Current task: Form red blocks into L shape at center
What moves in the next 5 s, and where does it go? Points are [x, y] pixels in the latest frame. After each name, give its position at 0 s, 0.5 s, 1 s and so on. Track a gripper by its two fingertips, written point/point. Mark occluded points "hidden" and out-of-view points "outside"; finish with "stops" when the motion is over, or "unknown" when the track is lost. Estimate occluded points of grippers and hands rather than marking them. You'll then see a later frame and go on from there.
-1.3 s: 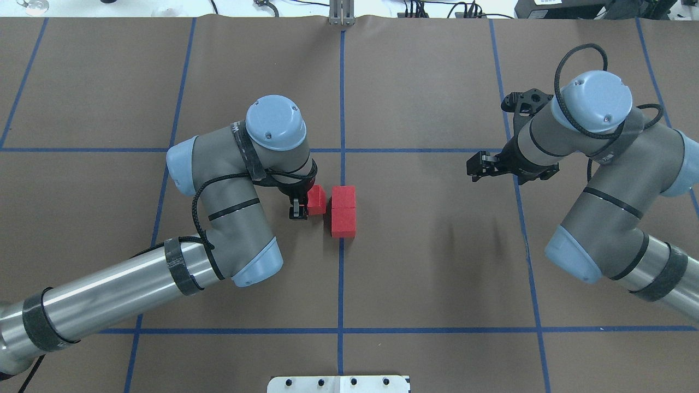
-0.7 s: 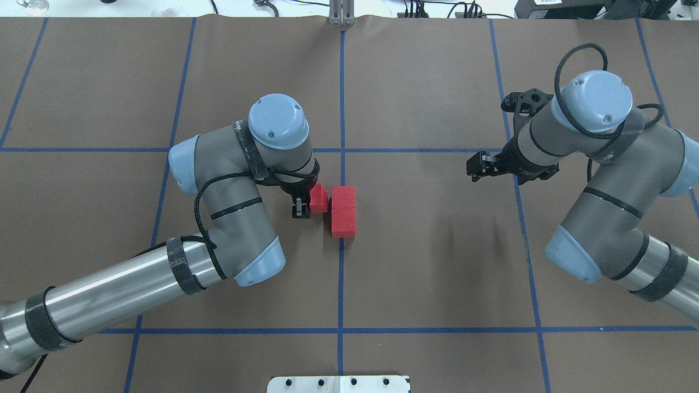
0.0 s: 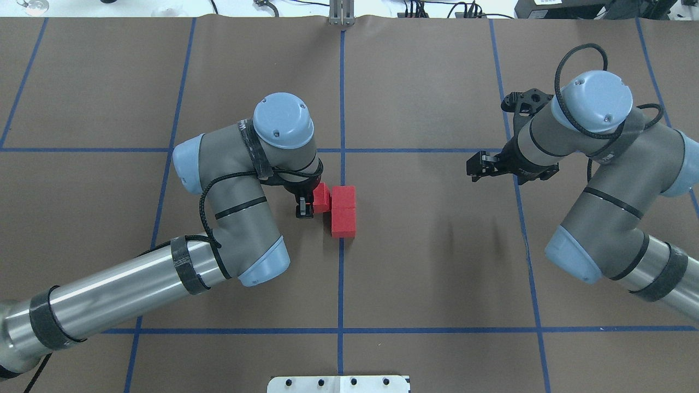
robot's left gripper: [310, 211]/[310, 190] [311, 210]/[311, 189] [312, 211]/[311, 189] [312, 212]/[312, 190] [312, 212]/[312, 191] [312, 214]/[312, 188] [314, 218]/[314, 180] [316, 218]/[316, 181] [320, 226]/[321, 188] [323, 229]/[324, 191] [317, 218]/[317, 180]

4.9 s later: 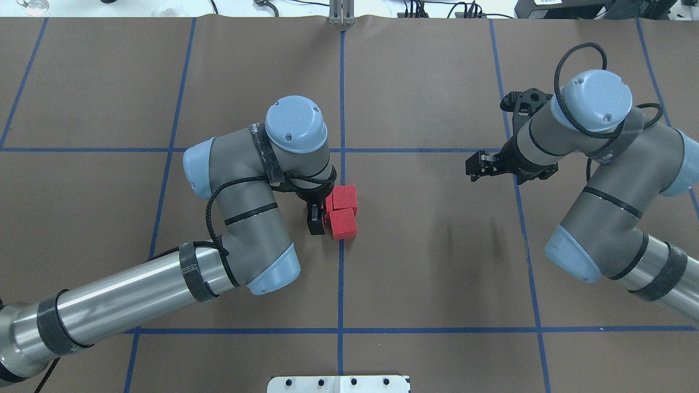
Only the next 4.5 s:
robot's left gripper: [318, 222]/[319, 184] [294, 214]/[300, 173] [182, 207]/[208, 168] [45, 179]/[87, 150] outside outside outside stops
robot's right gripper: [474, 178]/[516, 180] [474, 177]/[516, 180] [495, 155]/[538, 161] [581, 137]/[625, 141] [661, 145]/outside outside outside stops

